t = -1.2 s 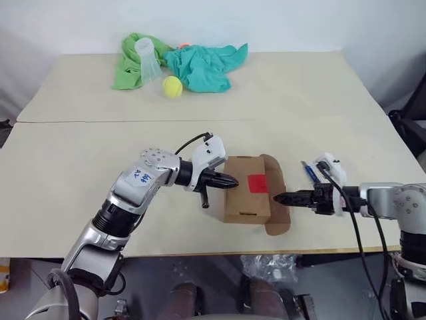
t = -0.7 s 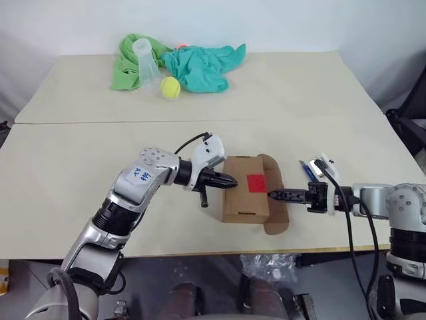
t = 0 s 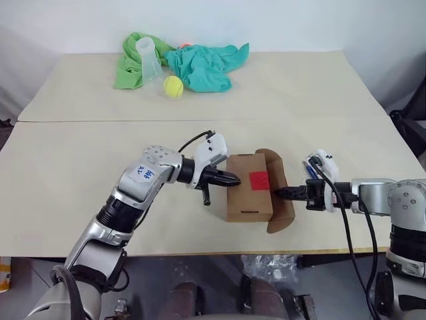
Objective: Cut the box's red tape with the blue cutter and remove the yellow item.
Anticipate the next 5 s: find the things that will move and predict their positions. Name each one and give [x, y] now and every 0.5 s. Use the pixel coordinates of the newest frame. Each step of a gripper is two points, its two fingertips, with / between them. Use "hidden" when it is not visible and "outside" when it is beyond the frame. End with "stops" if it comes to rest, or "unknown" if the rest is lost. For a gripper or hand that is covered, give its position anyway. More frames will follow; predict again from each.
brown cardboard box with red tape: [257, 189] [268, 179] [274, 170] [273, 169] [274, 168] [274, 171] [273, 178] [270, 183] [273, 179] stops
left gripper: [241, 182]/[240, 179] [246, 179]/[245, 177] [245, 174]/[244, 172] [257, 163]/[255, 161] [262, 170]/[261, 167] [246, 182]/[245, 180] [224, 186]/[222, 183] [223, 181]/[221, 178] [210, 171]/[209, 169] [229, 184]/[234, 169] [248, 197]/[258, 169]
right gripper: [274, 193]/[277, 193] [285, 176]/[288, 176] [290, 161]/[293, 162] [290, 155]/[294, 156] [291, 152]/[295, 154] [299, 154]/[302, 156] [310, 164]/[313, 164] [298, 180]/[306, 177] [298, 173]/[326, 165] [306, 182]/[335, 163] [314, 191]/[344, 162]

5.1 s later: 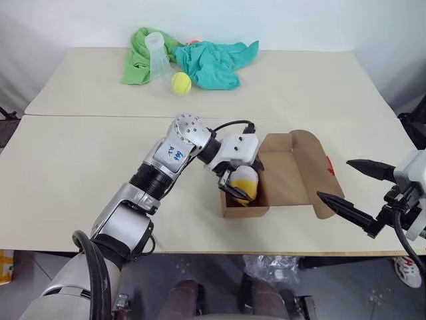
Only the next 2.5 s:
brown cardboard box with red tape: [276, 178] [277, 180] [273, 184] [271, 186] stops
yellow and white plush toy: [244, 185] [246, 184] [254, 170] [241, 150] [194, 153] [147, 155]
left gripper: [252, 200]/[263, 169] [249, 194]/[257, 176] [258, 171]/[260, 161] [245, 148]/[242, 139] [192, 149]/[188, 142] [140, 149]/[135, 146]
right gripper: [316, 193]/[346, 162] [325, 200]/[356, 170] [333, 198]/[366, 167] [338, 185]/[369, 152] [327, 165]/[350, 131] [316, 145]/[331, 111]

